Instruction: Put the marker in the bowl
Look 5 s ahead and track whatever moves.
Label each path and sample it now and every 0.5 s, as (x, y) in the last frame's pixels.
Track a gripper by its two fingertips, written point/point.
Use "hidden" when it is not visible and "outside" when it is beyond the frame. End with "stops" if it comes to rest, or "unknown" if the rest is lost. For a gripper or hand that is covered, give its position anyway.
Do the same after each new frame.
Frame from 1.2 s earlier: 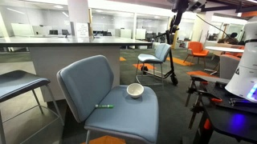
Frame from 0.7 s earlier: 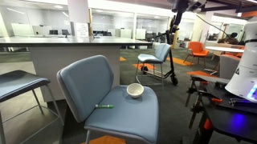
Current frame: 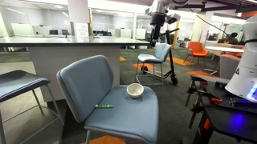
green marker: (104, 106) (104, 106) (104, 106) (104, 106) (104, 106) (104, 106) (104, 106) (105, 104) (108, 87) (123, 82) (128, 85)
gripper: (151, 45)/(153, 46) (126, 66)/(126, 69) (111, 82)/(111, 86) (107, 94)/(107, 100) (107, 101)/(107, 107) (108, 103)/(108, 109) (108, 106)/(108, 109) (109, 104)/(109, 105) (112, 87)/(112, 88) (126, 81)/(127, 82) (139, 82)/(140, 83)

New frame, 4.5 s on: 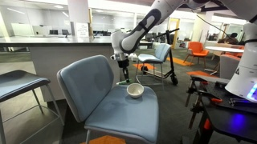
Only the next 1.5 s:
green marker: (124, 82) (129, 85) (134, 89) (137, 91)
gripper: (128, 81)/(128, 82) (140, 82)/(140, 83) (143, 83)/(143, 84) (142, 82)/(142, 86)

